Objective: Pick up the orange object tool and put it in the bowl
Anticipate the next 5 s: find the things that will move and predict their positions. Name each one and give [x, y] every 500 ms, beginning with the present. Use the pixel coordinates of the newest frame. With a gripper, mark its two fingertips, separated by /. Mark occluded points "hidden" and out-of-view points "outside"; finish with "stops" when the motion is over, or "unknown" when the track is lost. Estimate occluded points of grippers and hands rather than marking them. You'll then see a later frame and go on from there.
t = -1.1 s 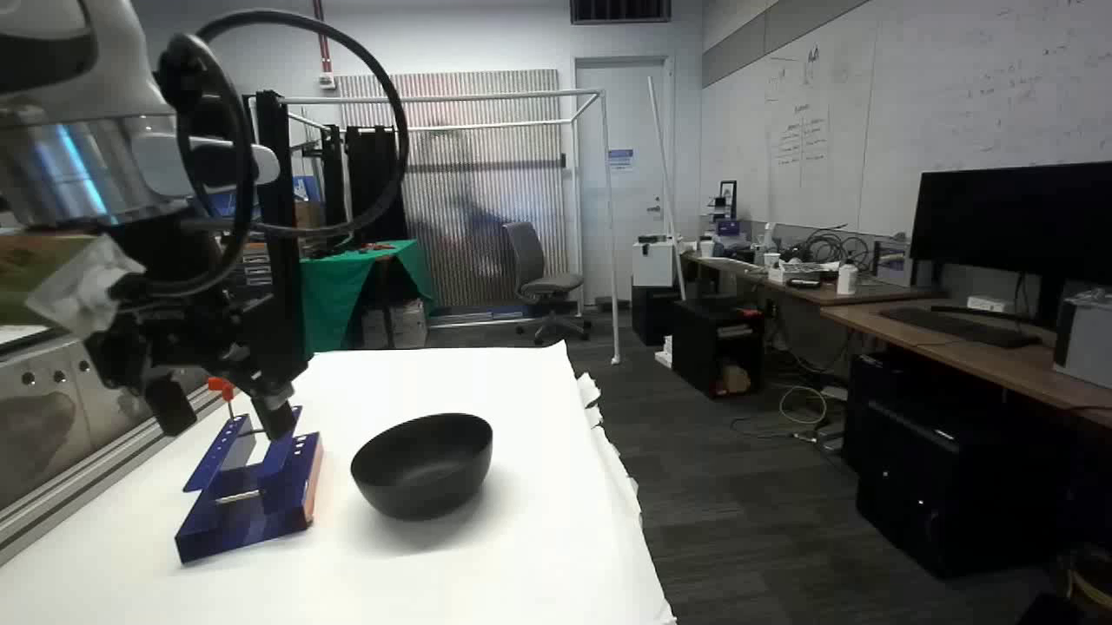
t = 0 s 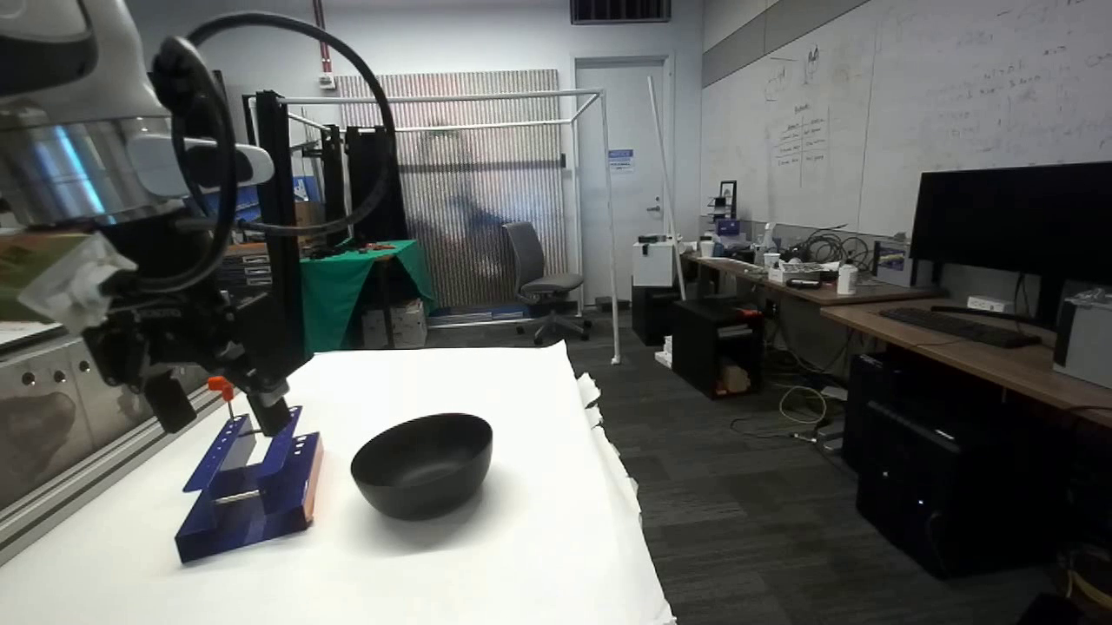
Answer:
orange T-handle hex key: [229, 410] [229, 410] [229, 410] [229, 410] [229, 410] [230, 410] [228, 396] [231, 342] [280, 317] [349, 385] [383, 427]
gripper: [275, 427]/[185, 425] [245, 378]/[169, 378] [244, 388]/[174, 390] [227, 391]/[161, 396] [257, 363]/[198, 376] [254, 377]/[226, 385] [241, 378]/[225, 383] [225, 305]/[208, 310] [282, 278]/[270, 286] [348, 365]/[339, 373] [378, 415]/[370, 422]

